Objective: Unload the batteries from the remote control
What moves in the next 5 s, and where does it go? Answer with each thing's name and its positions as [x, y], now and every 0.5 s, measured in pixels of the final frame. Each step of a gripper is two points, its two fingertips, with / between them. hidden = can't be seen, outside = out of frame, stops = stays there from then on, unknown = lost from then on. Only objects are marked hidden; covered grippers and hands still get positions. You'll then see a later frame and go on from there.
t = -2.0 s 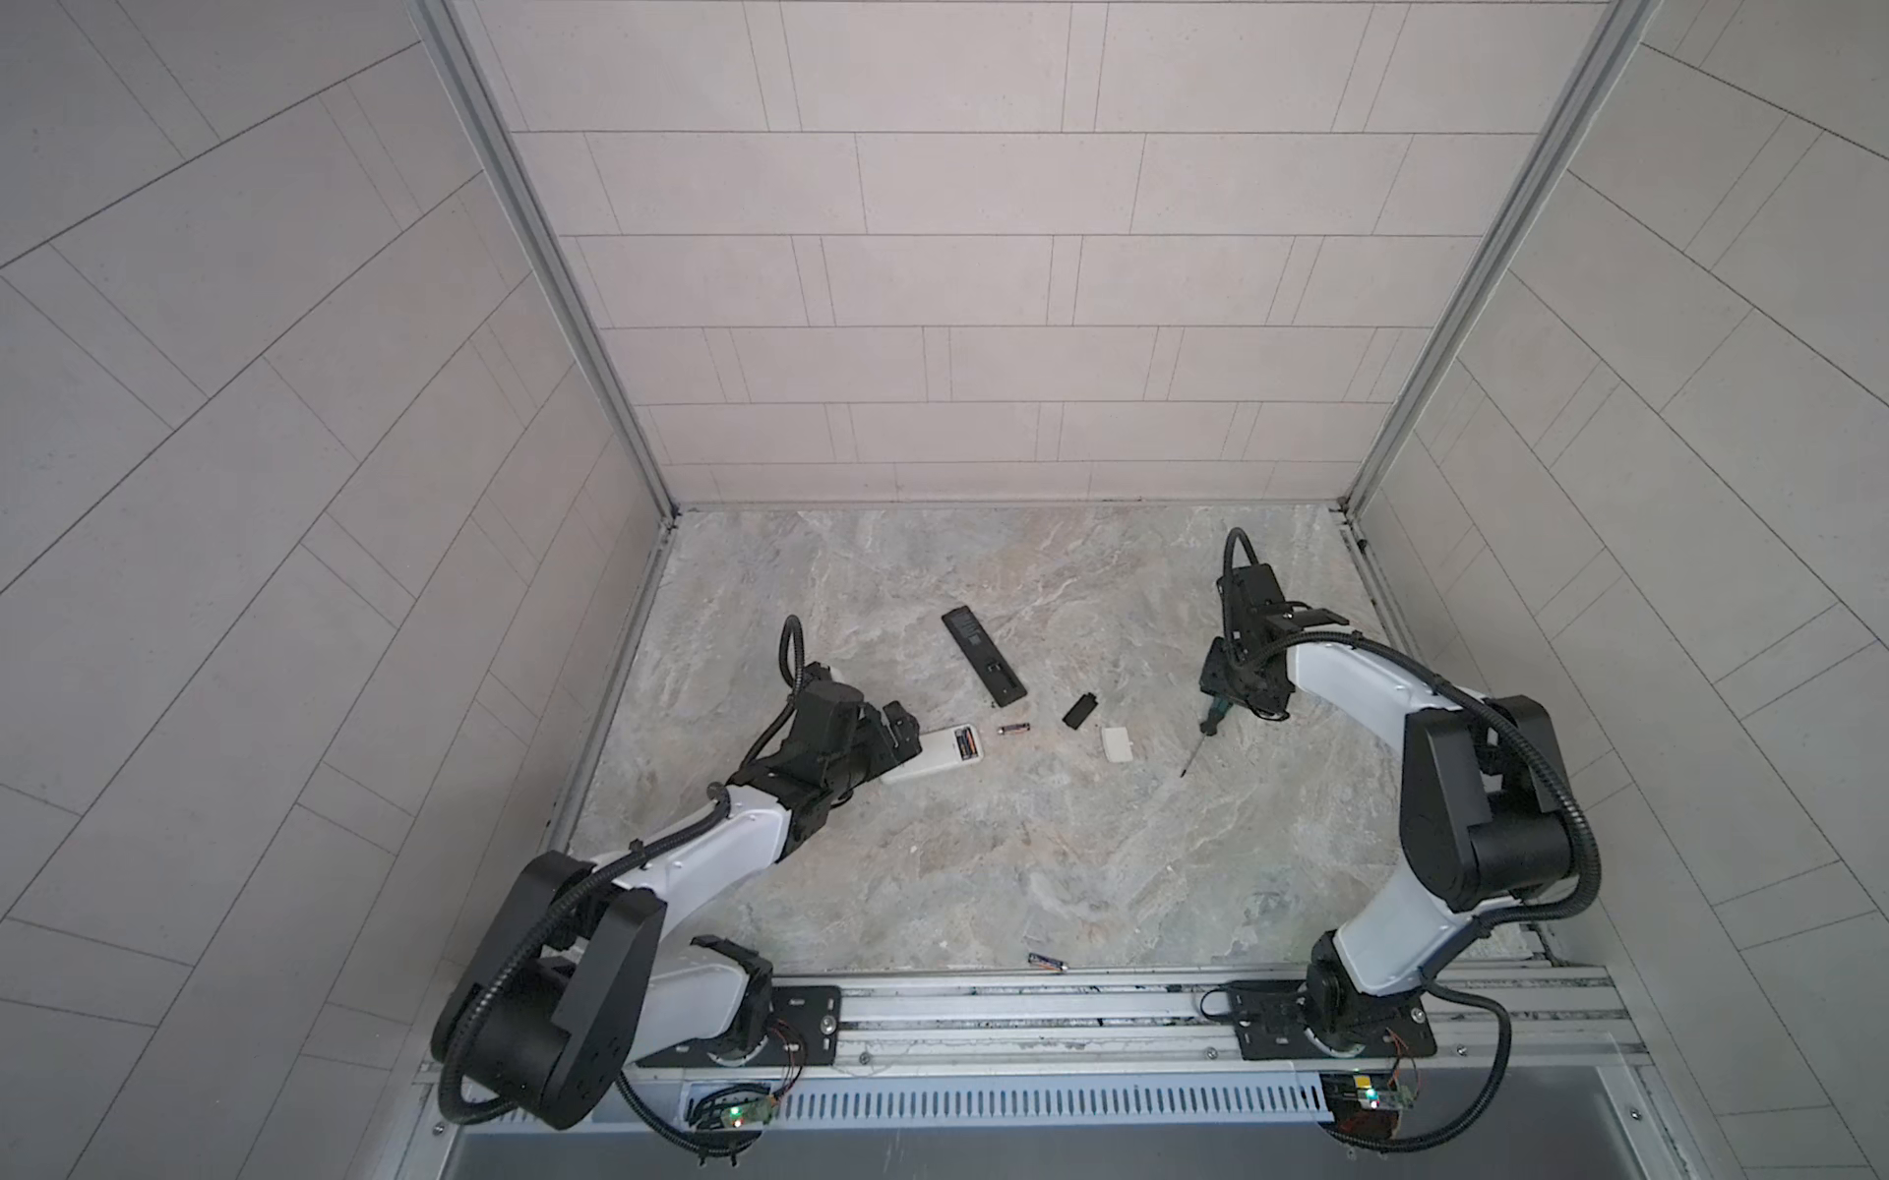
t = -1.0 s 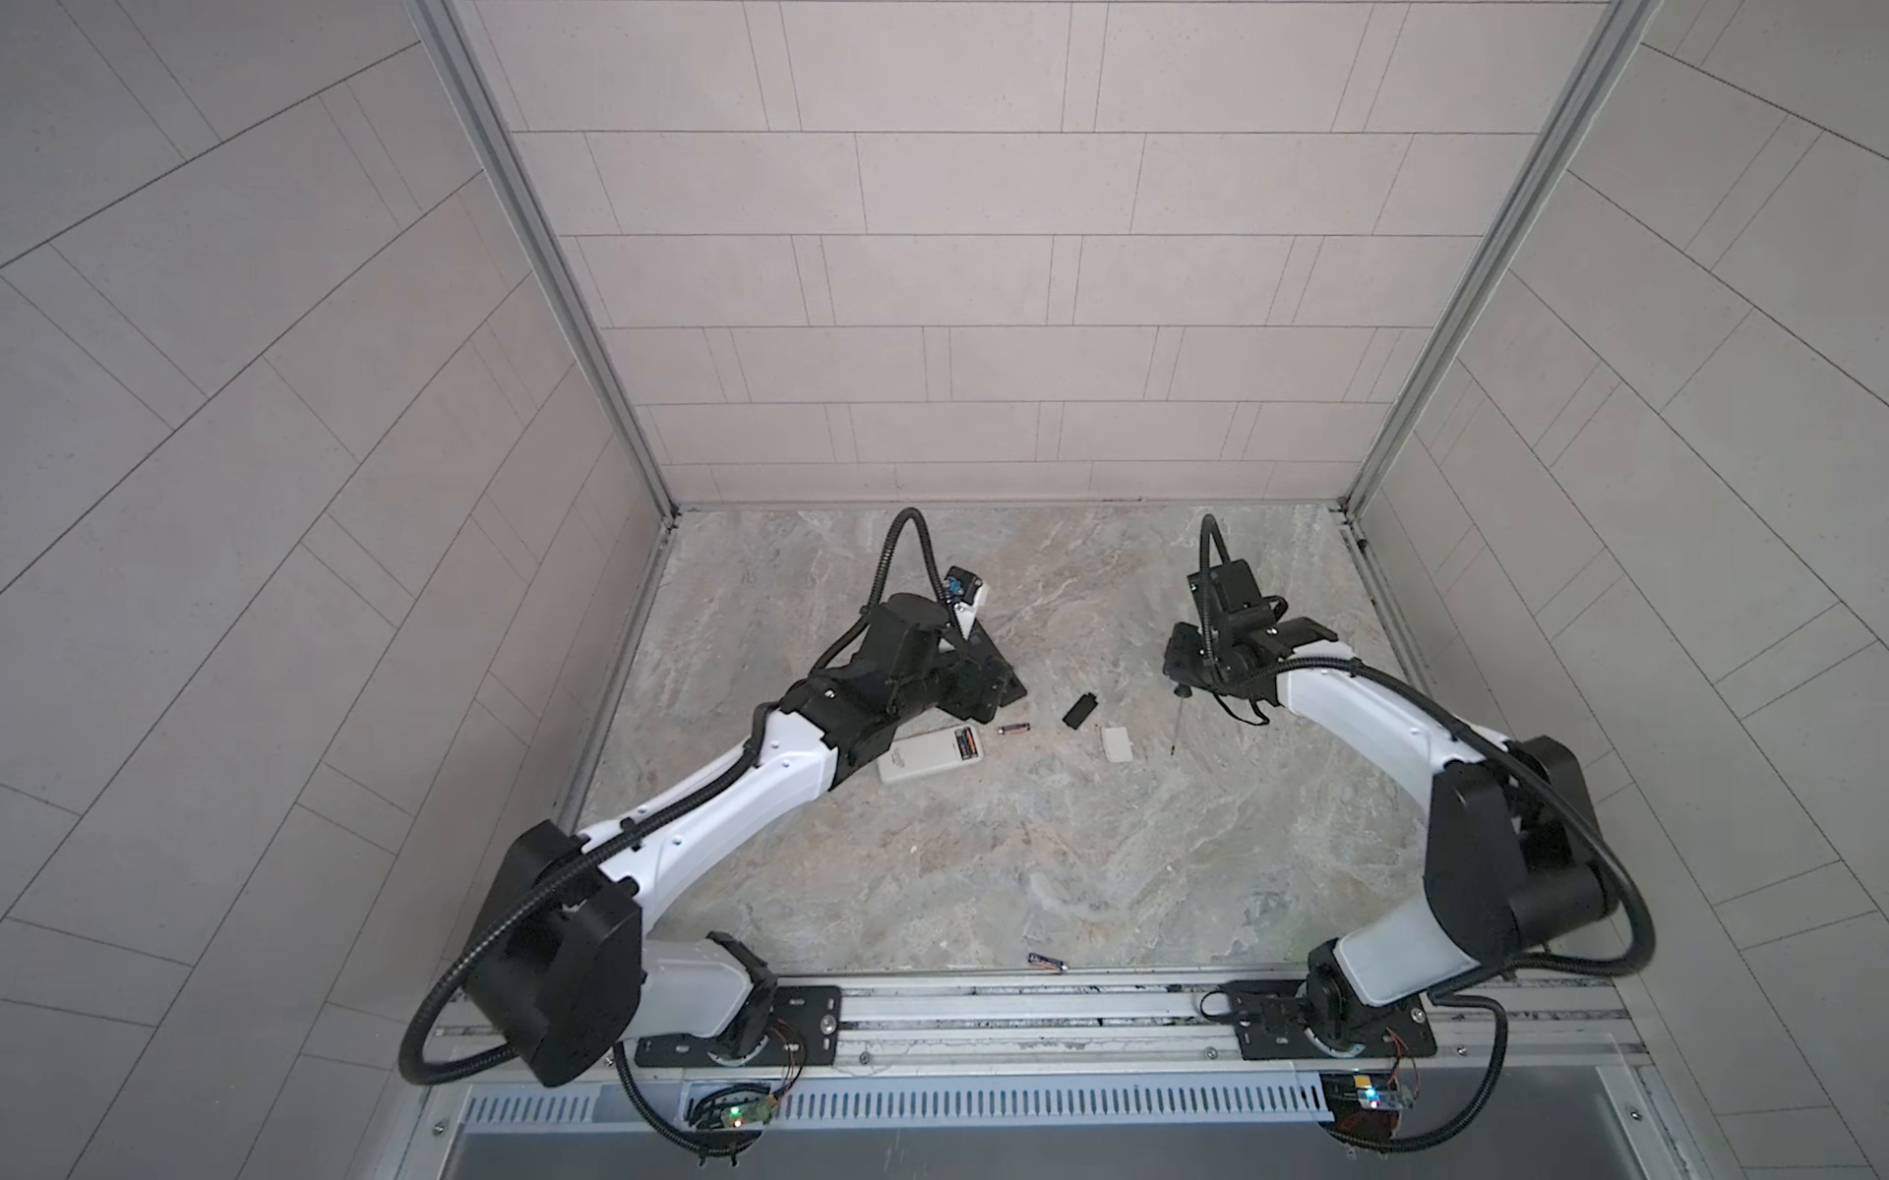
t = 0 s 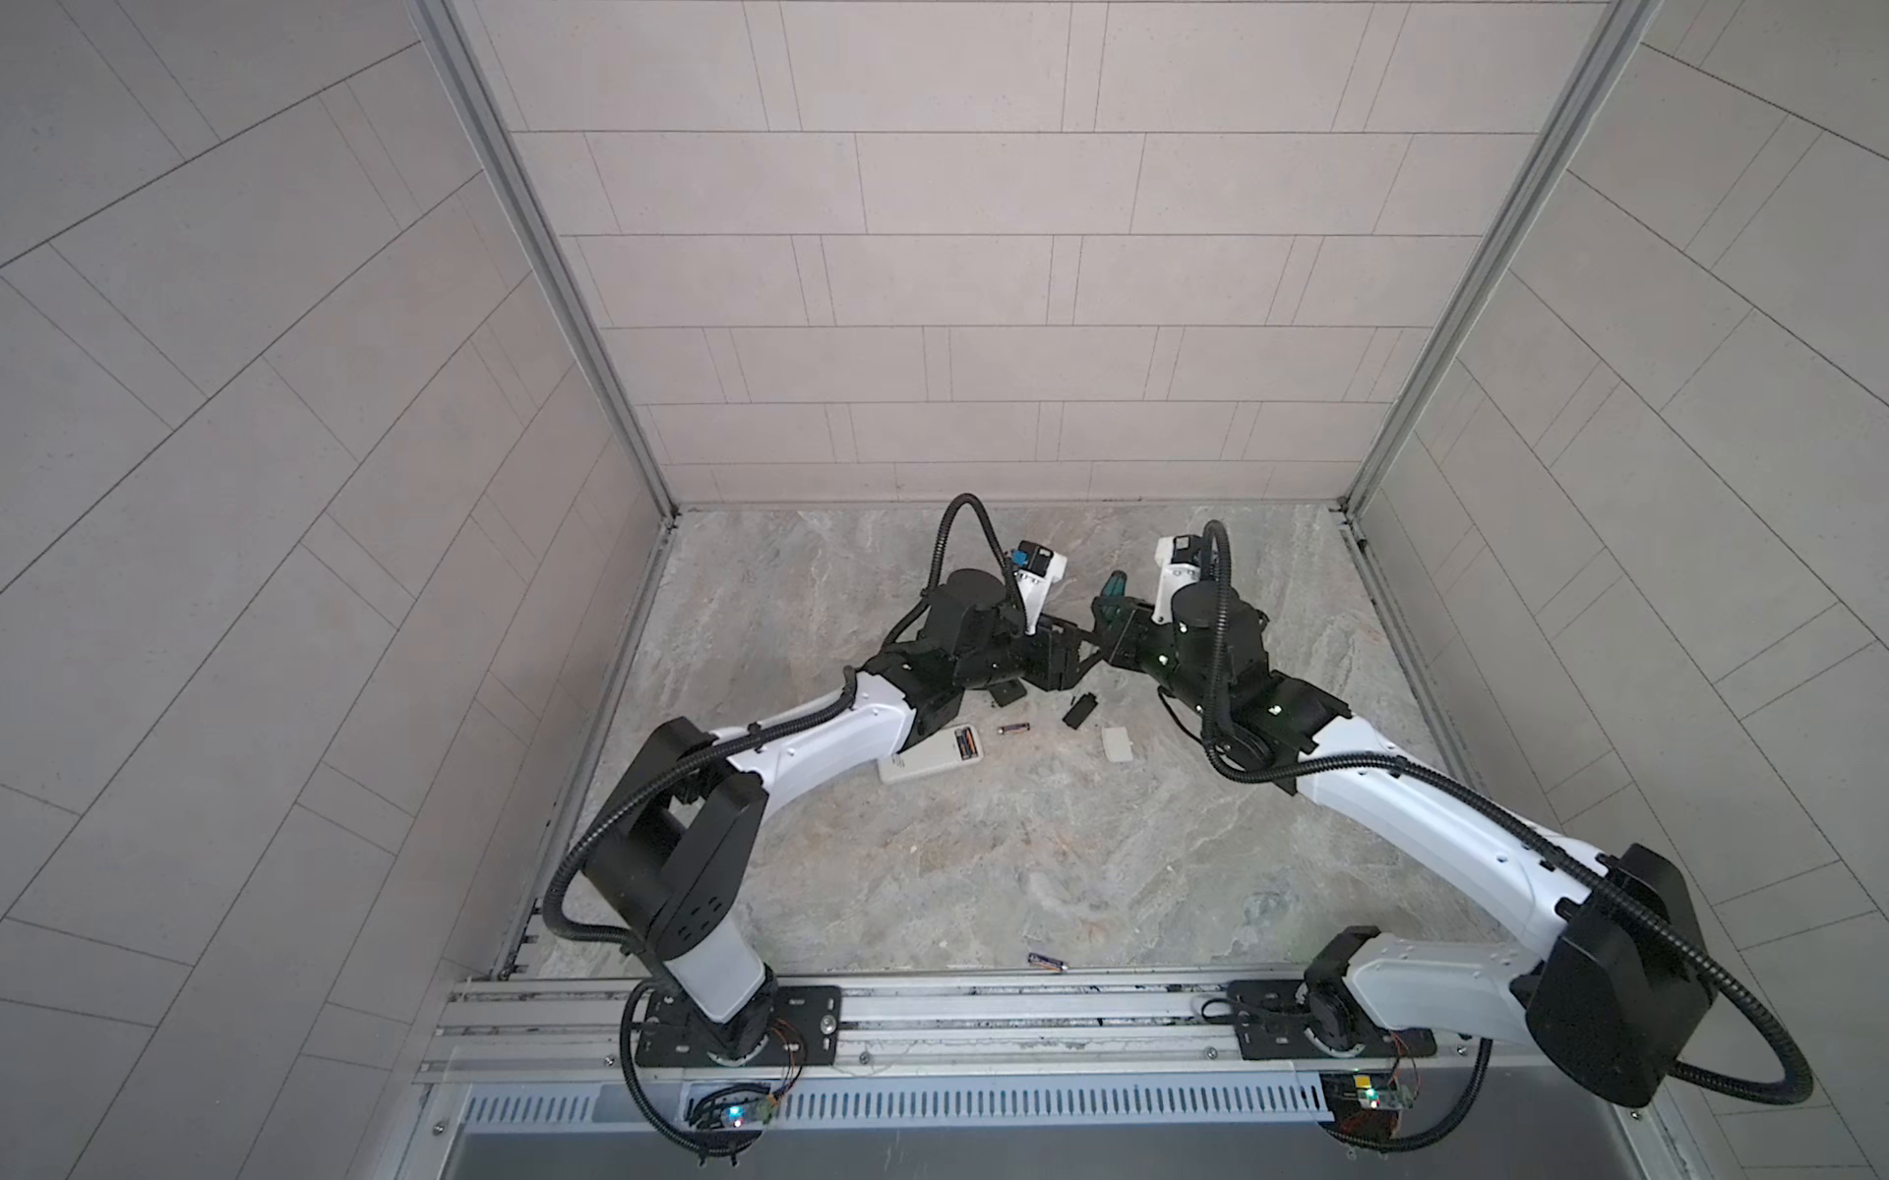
screwdriver with green and black handle: [1107, 619] [1107, 617] [1106, 617] [1102, 623] [1104, 637] [1103, 638] [1102, 640] [1083, 655] [1037, 691] [1001, 721] [1009, 720]
left gripper: [1074, 681]/[1101, 643] [1080, 673]/[1104, 637] [1070, 676]/[1103, 644] [1053, 692]/[1101, 651] [1051, 700]/[1099, 658] [1050, 702]/[1092, 657] [1048, 704]/[1085, 656] [1005, 714]/[1050, 667] [898, 735]/[975, 696] [814, 752]/[916, 722] [844, 755]/[926, 730]
right gripper: [1095, 614]/[1104, 631] [1095, 611]/[1104, 628] [1096, 607]/[1104, 624] [1097, 608]/[1106, 625] [1095, 631]/[1104, 646] [1096, 630]/[1104, 645] [1097, 629]/[1104, 644] [1078, 644]/[1084, 659] [1027, 683]/[1034, 698] [986, 714]/[995, 729] [994, 708]/[1003, 726]

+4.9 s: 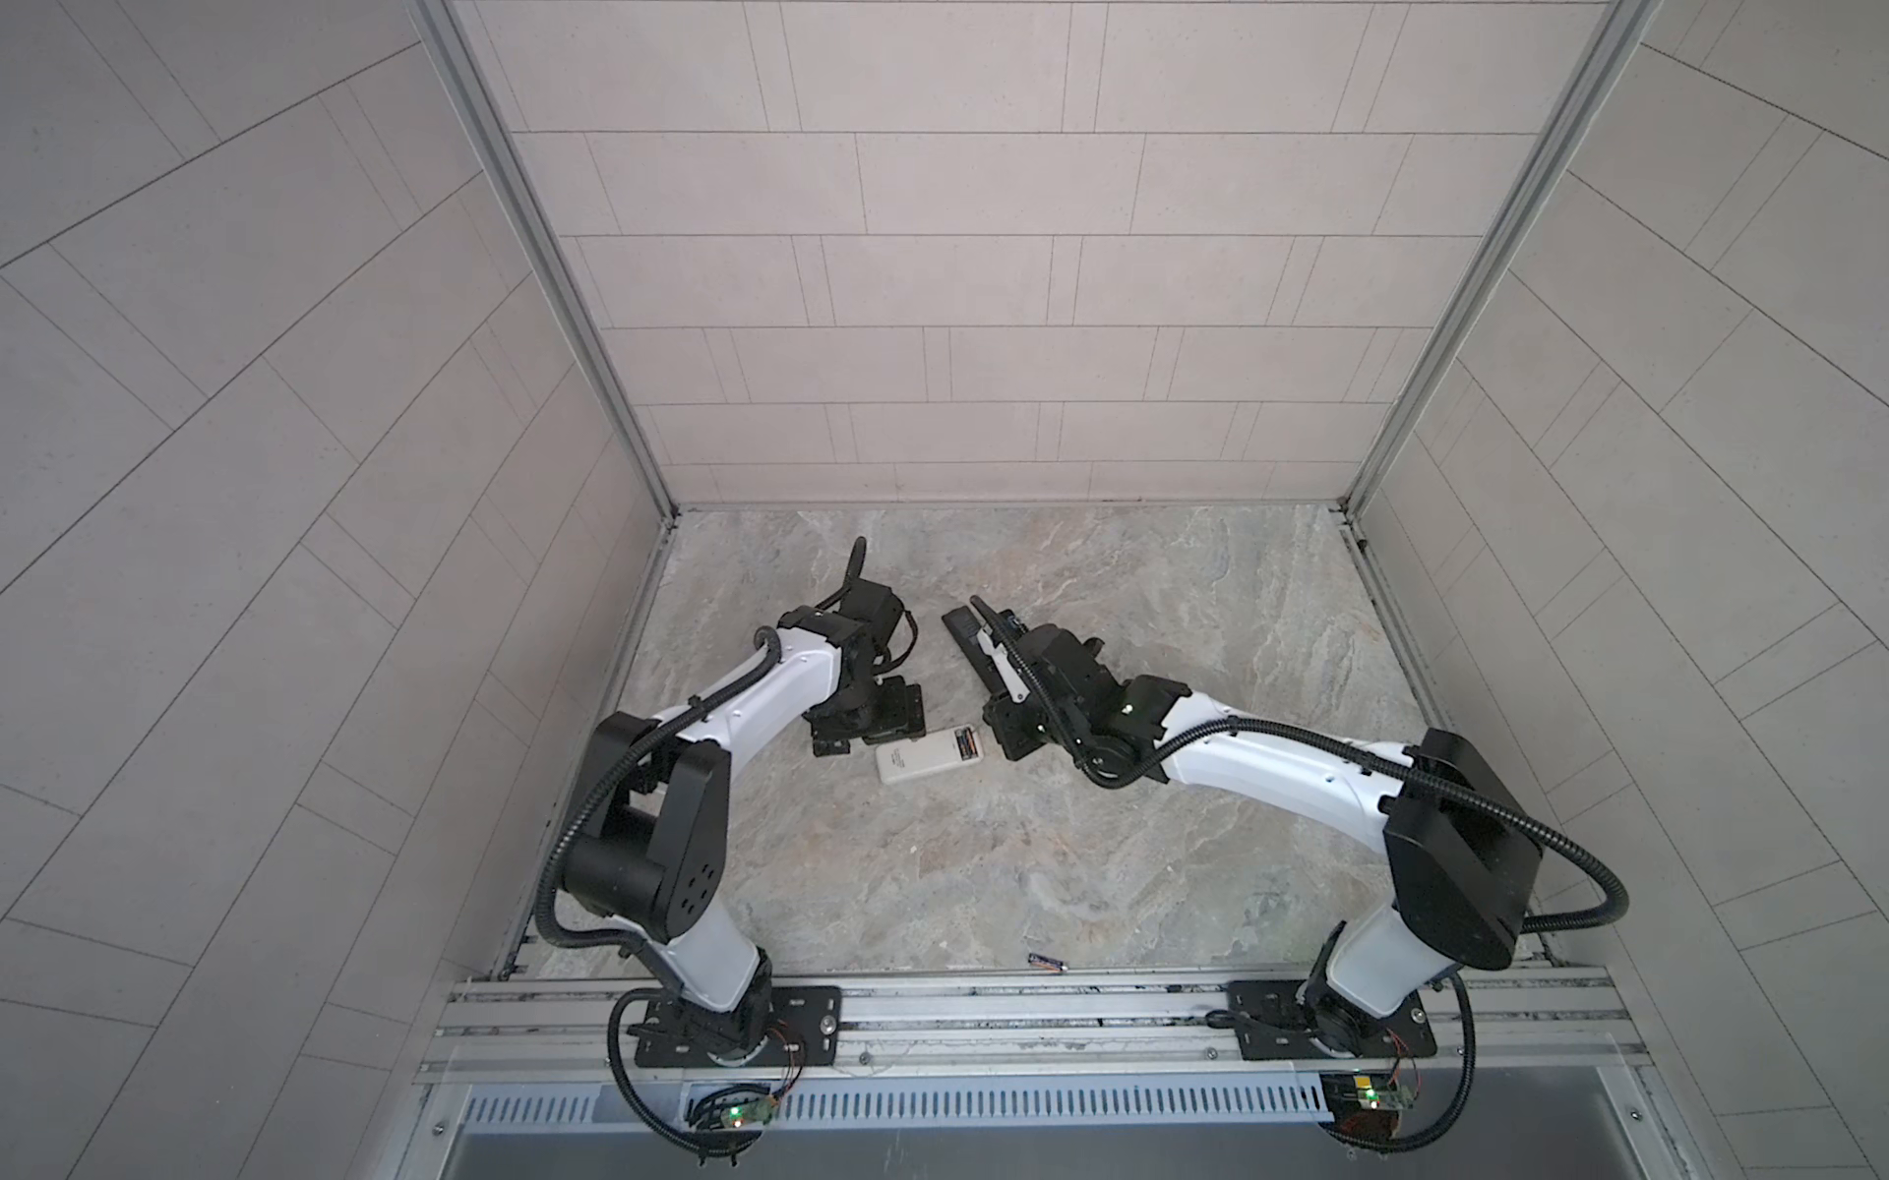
screwdriver with green and black handle: [1003, 726] [1030, 699] [1039, 699] [1048, 699] [1052, 699] [1054, 699] [1049, 702] [1061, 705] [1108, 700] [1138, 718] [1140, 751]
white remote control: [930, 755] [930, 755] [930, 755] [930, 755] [930, 755] [930, 755] [932, 753] [948, 760] [972, 768] [998, 782] [1018, 789]
small red and black battery: [968, 743] [968, 743] [968, 743] [968, 743] [968, 743] [968, 743] [968, 741] [984, 751] [1010, 759] [1039, 771] [1059, 778]
left gripper: [823, 752]/[918, 732] [927, 764]/[959, 726] [925, 760]/[958, 723] [924, 755]/[956, 720] [915, 778]/[954, 751] [905, 794]/[947, 775] [906, 786]/[947, 774] [922, 785]/[960, 778] [953, 792]/[991, 784] [990, 805]/[1028, 792] [1014, 820]/[1057, 801]
right gripper: [989, 714]/[998, 732] [1015, 684]/[1024, 702] [1024, 687]/[1033, 704] [1033, 690]/[1042, 705] [1035, 690]/[1044, 707] [1038, 690]/[1045, 708] [1034, 693]/[1040, 708] [1046, 698]/[1054, 713] [1093, 692]/[1102, 707] [1130, 707]/[1136, 724] [1136, 742]/[1142, 757]

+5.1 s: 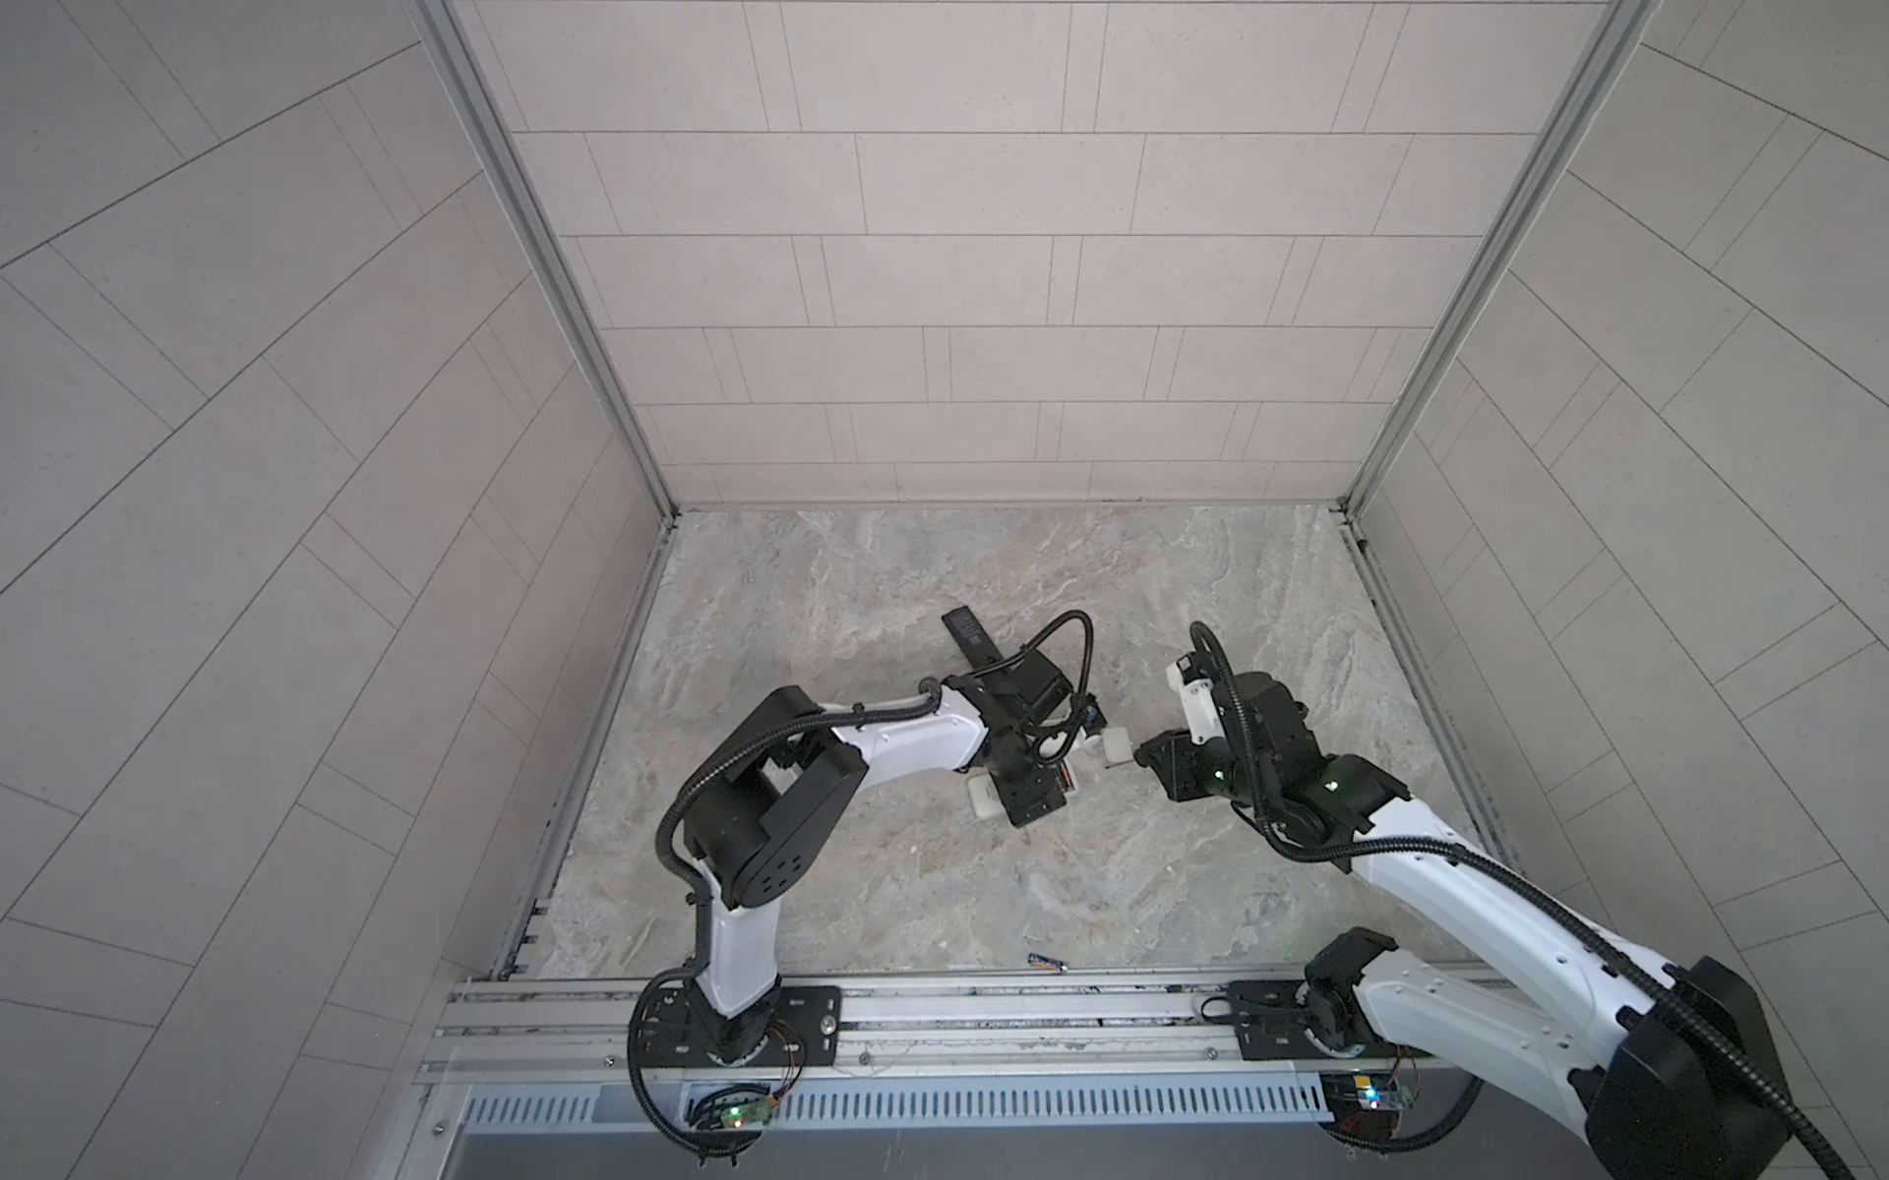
screwdriver with green and black handle: [1139, 758] [1126, 761] [1104, 755] stops
right gripper: [1136, 749]/[1142, 764] [1123, 752]/[1132, 767] [1101, 746]/[1107, 761] stops

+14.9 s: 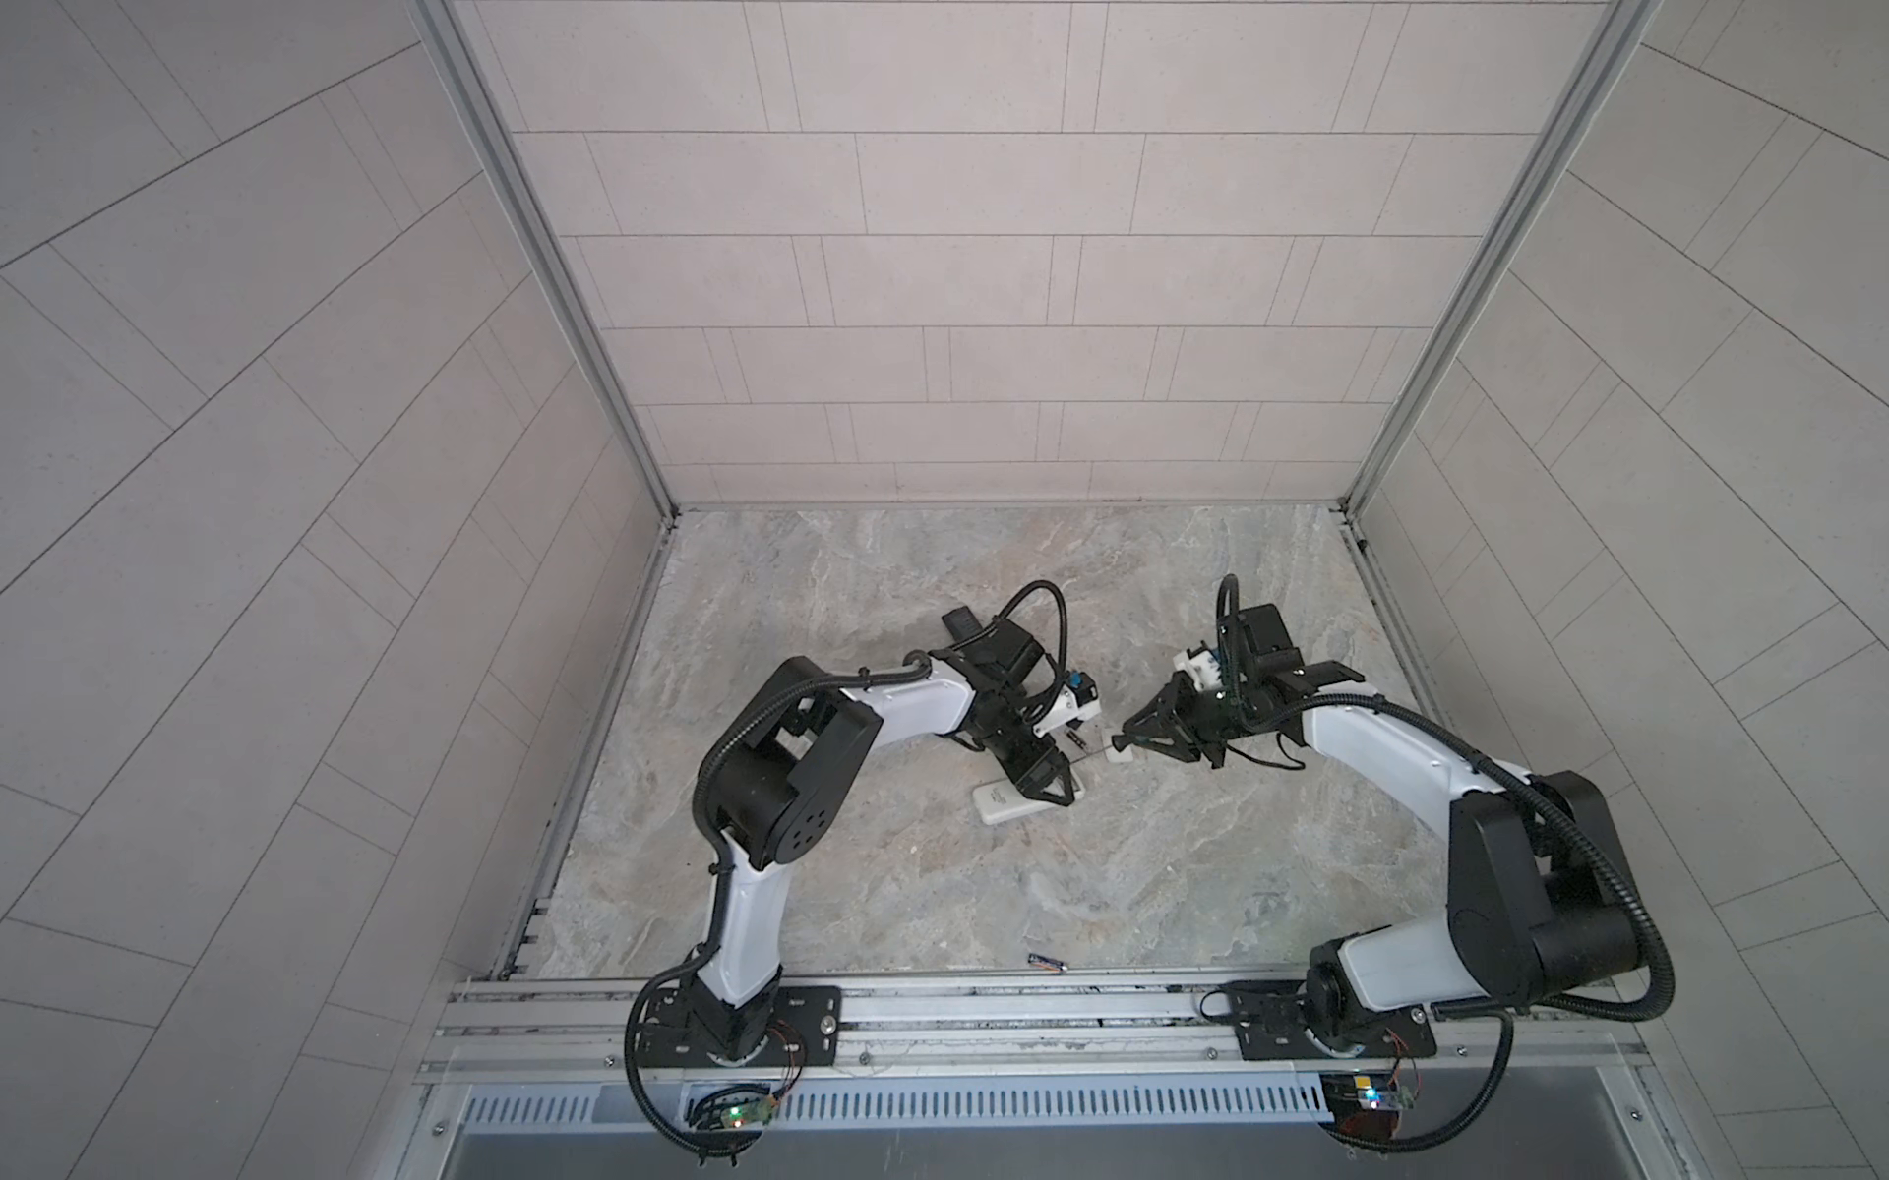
right gripper: [1116, 732]/[1125, 746] [1101, 741]/[1110, 756] stops

